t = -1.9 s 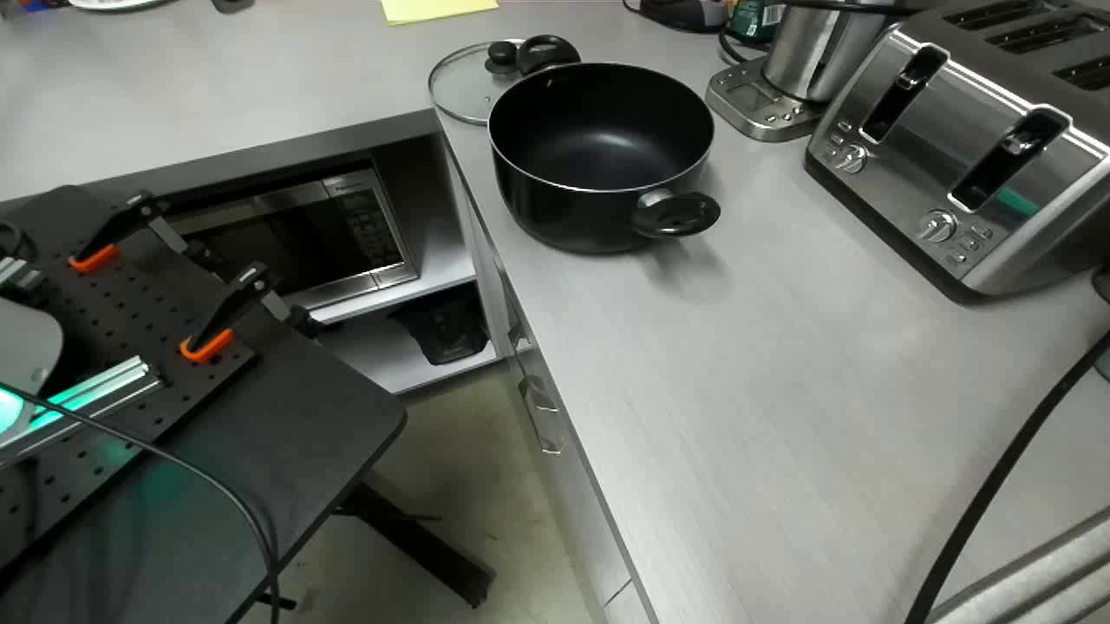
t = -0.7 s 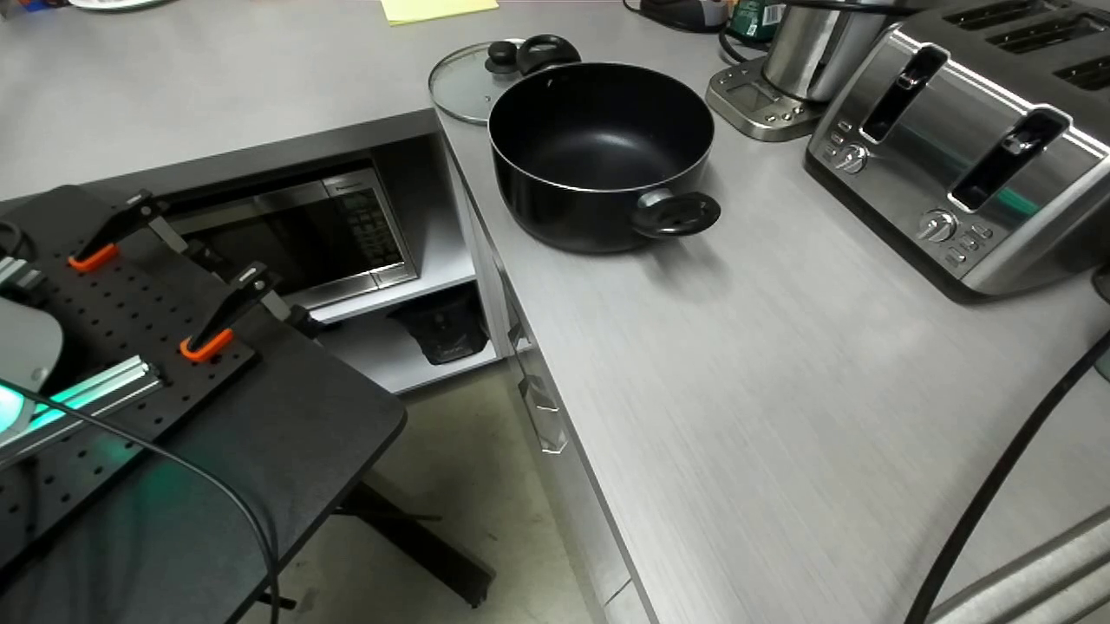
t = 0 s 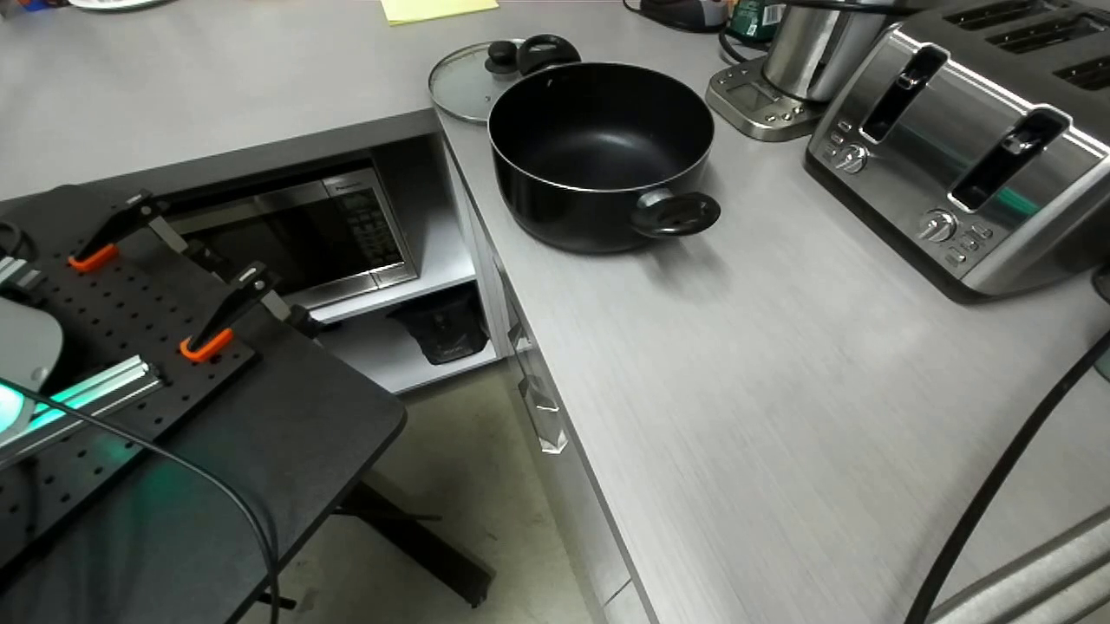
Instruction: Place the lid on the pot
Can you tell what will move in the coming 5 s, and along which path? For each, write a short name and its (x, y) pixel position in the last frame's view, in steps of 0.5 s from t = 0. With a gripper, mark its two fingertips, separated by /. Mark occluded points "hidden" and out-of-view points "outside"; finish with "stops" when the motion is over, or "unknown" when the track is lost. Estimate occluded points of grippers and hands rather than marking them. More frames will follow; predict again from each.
black two-finger gripper: outside outside outside outside (460, 16)/(524, 5) (464, 26)/(528, 15) (470, 39)/(534, 29) (479, 45)/(535, 38) (487, 46)/(532, 40) (495, 46)/(528, 41) (503, 45)/(524, 42)

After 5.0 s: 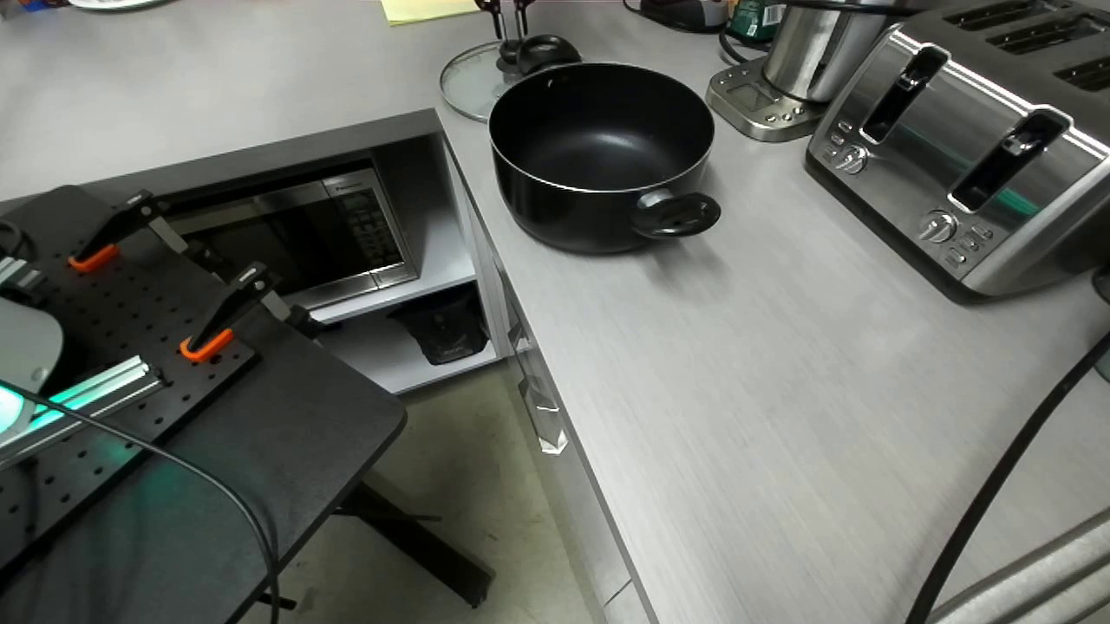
glass lid with black knob: (512, 80) (511, 79) (510, 79) (504, 70) (477, 31) (458, 0) (477, 0) (532, 16) (550, 73) (569, 91) (588, 109)
black two-finger gripper: (503, 45)/(524, 42) (499, 50)/(530, 44) (497, 56)/(530, 51) (496, 61)/(531, 55) outside outside outside outside (519, 29)/(576, 36) (541, 48)/(594, 60) (562, 65)/(612, 81)

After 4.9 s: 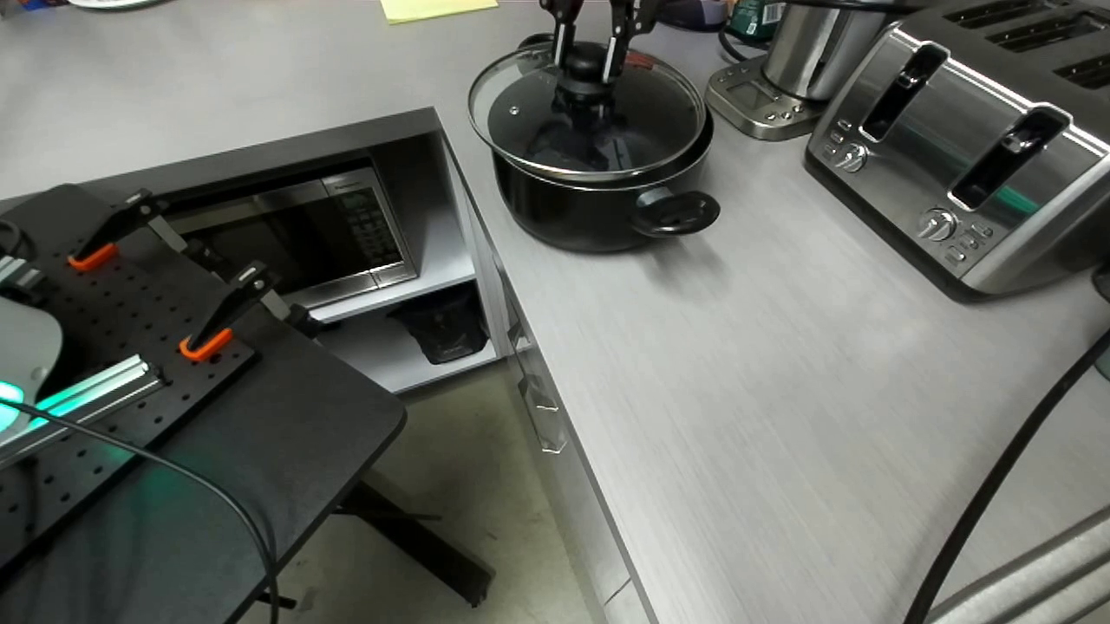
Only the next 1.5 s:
glass lid with black knob: (586, 107) (596, 116) (604, 113) (615, 107)
black two-finger gripper: (560, 64)/(610, 80) (572, 74)/(621, 91) (579, 72)/(627, 89) (588, 67)/(636, 84)

